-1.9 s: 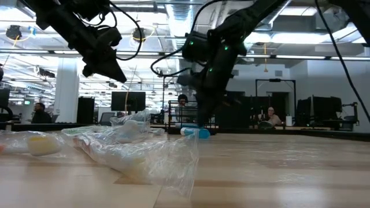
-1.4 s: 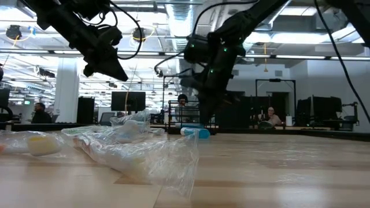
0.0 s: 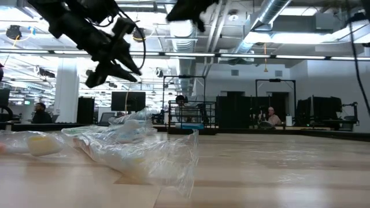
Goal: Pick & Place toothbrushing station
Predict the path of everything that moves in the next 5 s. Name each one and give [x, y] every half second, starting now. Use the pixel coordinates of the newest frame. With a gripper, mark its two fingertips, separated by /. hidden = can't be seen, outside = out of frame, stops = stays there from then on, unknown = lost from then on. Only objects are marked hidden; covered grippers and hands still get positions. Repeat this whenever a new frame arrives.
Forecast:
small toothpaste tube with blue cap: [133, 133] [133, 133] [133, 133] [139, 133] [144, 133] [145, 133] [145, 133] [162, 120] [189, 82] [186, 58] [195, 74]
wrapped black and white toothbrush: [131, 132] [131, 132] [131, 132] [140, 132] [150, 132] [156, 133] [158, 133] stops
robot's left gripper: [137, 83]/[141, 77] [130, 115]/[146, 100] [126, 122]/[141, 111] [140, 134]/[155, 124] [148, 137]/[163, 127] [144, 138]/[157, 129] [143, 139]/[149, 135] [165, 128]/[169, 123] [197, 79]/[199, 73] [182, 46]/[184, 43] [195, 65]/[197, 62]
robot's right gripper: [169, 20]/[169, 21] outside/[212, 4] outside/[215, 5] outside/[213, 3] outside/[213, 3] outside/[213, 5] outside/[212, 6] [213, 2]/[213, 8] [212, 1]/[212, 8] outside/[209, 3] outside/[209, 3]

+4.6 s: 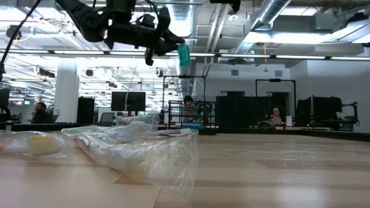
small toothpaste tube with blue cap: [184, 54] [198, 79] [197, 86] [195, 96] [197, 103] [195, 114] stops
robot's left gripper: [182, 47]/[184, 43] [197, 71]/[200, 69] [198, 76]/[200, 75] [197, 86]/[199, 85] [198, 92]/[201, 91] [197, 88]/[202, 85] outside outside [129, 56]/[132, 51] [132, 58]/[134, 51] [129, 53]/[130, 44]
robot's right gripper: outside/[209, 2] outside/[209, 4] outside/[210, 5] outside/[210, 5] outside/[209, 3] outside/[209, 3] outside/[210, 4] [202, 5]/[202, 15] [179, 52]/[182, 60] outside/[188, 9] outside/[217, 6]

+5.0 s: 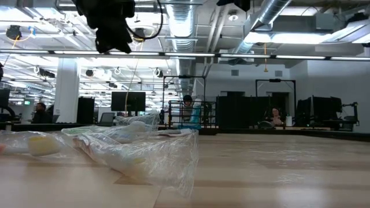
wrapped blue toothbrush: [113, 136] [113, 136] [113, 136] [113, 136] [113, 136] [111, 136] [109, 136] [115, 125] [162, 98] [251, 73] [211, 72]
wrapped teal and white toothbrush: [121, 129] [121, 129] [121, 129] [121, 129] [121, 129] [113, 127] [104, 125] [114, 105] [150, 67] [179, 44] [172, 121]
robot's left gripper: [129, 53]/[130, 44] [146, 69]/[138, 58] [155, 94]/[144, 84] [149, 113]/[136, 103] [150, 118]/[137, 109] [148, 123]/[135, 114] [147, 135]/[135, 126] [153, 117]/[152, 116] [193, 50]/[193, 50] [216, 21]/[216, 21] [215, 30]/[215, 23]

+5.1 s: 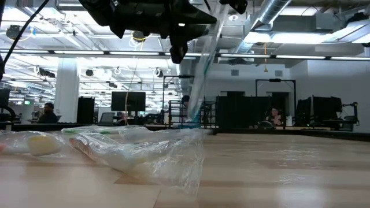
wrapped blue toothbrush: [202, 72] [206, 53] [190, 56] [174, 65] [171, 72] [171, 76] [177, 73] [179, 83] [179, 93] [180, 99] [180, 101]
robot's left gripper: [215, 29]/[215, 23] [218, 20]/[218, 20] [194, 25]/[194, 25] [176, 42]/[176, 42] [177, 46]/[177, 46] [174, 51]/[174, 51] [176, 46]/[176, 46] [180, 61]/[180, 61] [182, 70]/[182, 70] [179, 77]/[179, 77] [175, 79]/[176, 77]

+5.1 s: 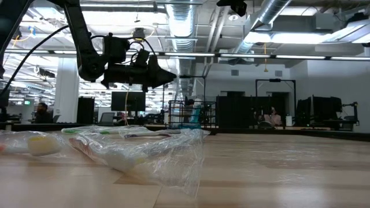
wrapped teal and white toothbrush: [176, 138] [176, 138] [176, 138] [176, 138] [176, 138] [178, 138] [180, 138] [183, 138] [199, 128] [224, 90] [198, 61]
robot's left gripper: [174, 79]/[176, 76] [171, 60]/[175, 51] [159, 50]/[165, 32] [170, 87]/[183, 70] [186, 109]/[202, 95] [180, 124]/[197, 113] [183, 127]/[201, 115] [196, 145]/[214, 133] [205, 143]/[206, 142] [254, 67]/[254, 67] [190, 26]/[190, 26]
robot's right gripper: outside/[217, 6] outside/[216, 5] outside/[212, 2] outside outside outside outside outside outside outside outside

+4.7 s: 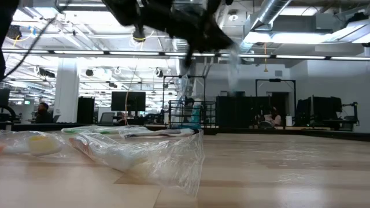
wrapped teal and white toothbrush: [234, 69] [175, 55] [168, 64] [169, 74] [171, 79] [172, 86] [176, 100] stops
robot's left gripper: [233, 45]/[233, 45] [172, 28]/[172, 28] [162, 42]/[162, 42] [167, 50]/[167, 50] [170, 56]/[170, 56] [173, 55]/[173, 55] [177, 78]/[177, 78] [177, 82]/[178, 81] [173, 78]/[179, 73] [156, 27]/[159, 16] [136, 41]/[141, 25]

